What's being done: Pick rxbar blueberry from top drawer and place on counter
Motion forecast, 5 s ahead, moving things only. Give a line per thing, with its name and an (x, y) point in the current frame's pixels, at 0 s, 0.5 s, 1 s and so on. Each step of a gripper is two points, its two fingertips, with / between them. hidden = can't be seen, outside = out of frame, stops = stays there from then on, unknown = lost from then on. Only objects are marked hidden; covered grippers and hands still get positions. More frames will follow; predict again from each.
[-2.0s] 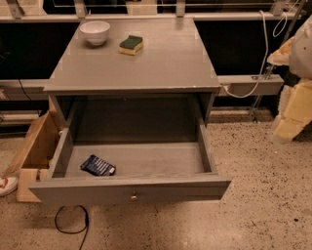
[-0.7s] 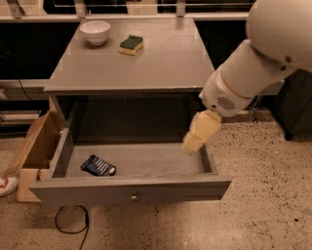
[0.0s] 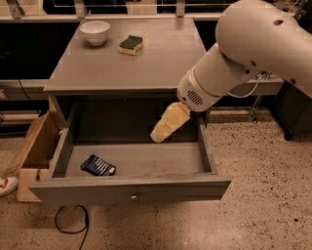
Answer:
robot gripper with yellow fingers: (155, 141)/(156, 130) (152, 142)/(154, 132) (136, 146)/(136, 137) (113, 152)/(112, 144) (97, 155)/(97, 147) (89, 157)/(91, 149) (88, 164)/(90, 154) (88, 172)/(92, 159) (91, 177)/(95, 162) (93, 179)/(96, 164) (92, 176)/(95, 166)

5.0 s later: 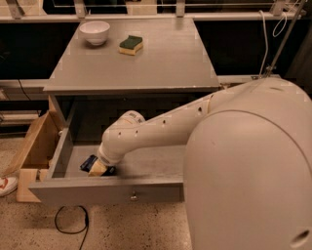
blue rxbar snack bar: (98, 166) (98, 161) (99, 155) (101, 147) (114, 137) (124, 130) (125, 129) (131, 100) (139, 82) (148, 69) (156, 56)
robot gripper with yellow fingers: (92, 176)/(95, 166) (93, 169)/(96, 160) (95, 162)/(97, 155) (97, 153)/(98, 147) (109, 142)/(113, 132) (120, 136)/(126, 120) (120, 135)/(126, 120) (125, 107)/(133, 91) (133, 88)/(139, 74) (141, 73)/(145, 63) (149, 57)/(152, 52)

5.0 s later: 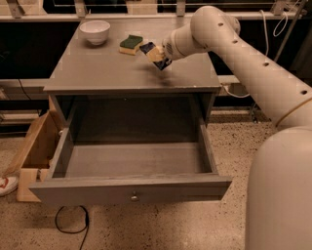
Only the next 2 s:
blue rxbar snack bar: (156, 56) (156, 55) (153, 57) (155, 69) (155, 69)
robot gripper with yellow fingers: (149, 57)/(152, 52) (148, 57)/(151, 51) (145, 58)/(149, 50) (141, 58)/(145, 51) (147, 49)/(149, 41)

